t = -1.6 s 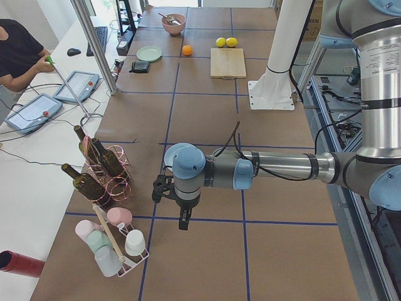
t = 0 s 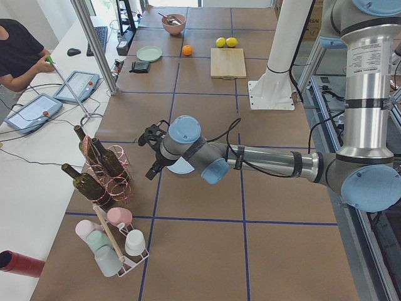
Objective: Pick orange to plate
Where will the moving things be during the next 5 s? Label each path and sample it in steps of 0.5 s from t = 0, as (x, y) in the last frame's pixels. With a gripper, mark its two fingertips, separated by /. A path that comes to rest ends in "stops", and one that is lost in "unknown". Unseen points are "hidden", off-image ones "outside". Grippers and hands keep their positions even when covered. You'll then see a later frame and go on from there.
robot's left gripper: (151, 175)/(165, 160) (166, 167)/(172, 149) (169, 170)/(171, 153) (168, 173)/(170, 157) (168, 172)/(170, 158) (169, 172)/(170, 159) (172, 172)/(174, 160) (174, 172)/(175, 162) (176, 175)/(178, 166) stops

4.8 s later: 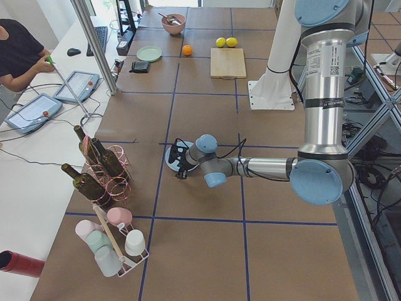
light blue plate: (182, 158) (184, 153) (186, 149) (184, 141) (166, 115) (163, 99) (177, 93) (188, 89) (188, 90) stops
robot's left gripper: (177, 176)/(179, 167) (178, 175)/(179, 167) (179, 169)/(179, 169) (184, 156)/(184, 156) (164, 130)/(164, 129) (164, 101)/(164, 100) (184, 94)/(184, 94) (191, 98)/(191, 97) (192, 97)/(191, 89) (189, 90)/(187, 76) (186, 89)/(185, 75)
robot's right gripper: outside outside outside (197, 0)/outside outside (193, 5)/(193, 3) (187, 14)/(188, 11) (186, 22)/(187, 18) (188, 28)/(188, 24) (188, 39)/(188, 34) (185, 45)/(185, 40)

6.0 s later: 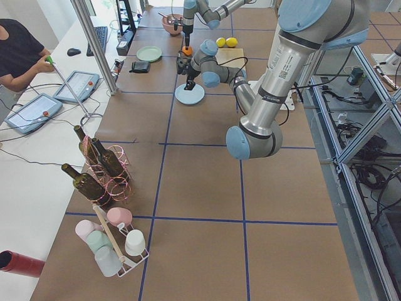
orange fruit: (187, 50) (187, 50) (187, 50) (187, 50) (182, 47) (179, 47) (184, 65) (187, 78) (187, 83) (187, 89) (186, 91)
robot's left gripper: (185, 89)/(184, 76) (185, 90)/(184, 76) (185, 91)/(184, 77) (185, 91)/(184, 77) (182, 91)/(181, 77) (168, 98)/(170, 85) (153, 113)/(159, 100) (150, 119)/(157, 106) (152, 129)/(160, 116) (152, 137)/(159, 124) (151, 159)/(160, 143)
robot's right gripper: (187, 52)/(187, 45) (188, 53)/(188, 47) (188, 55)/(188, 49) (186, 56)/(186, 50) (181, 49)/(181, 45) (174, 47)/(176, 44) (178, 65)/(179, 60) (185, 87)/(186, 81) (186, 90)/(186, 83) (178, 82)/(179, 74) (167, 44)/(167, 37)

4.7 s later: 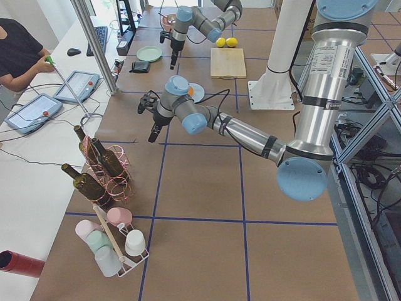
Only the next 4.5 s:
robot's left gripper: (151, 141)/(157, 127) (155, 175)/(166, 158) (167, 204)/(179, 186) (175, 218)/(186, 198) (177, 223)/(186, 201) (178, 221)/(186, 199) (174, 218)/(183, 197) (169, 215)/(178, 194) (167, 213)/(176, 192) (166, 213)/(175, 192)
robot's right gripper: (172, 70)/(173, 62) (169, 33)/(168, 26) (180, 16)/(178, 10) (187, 11)/(186, 6) (191, 12)/(192, 7) (193, 10)/(194, 5) (196, 7)/(198, 3) stops

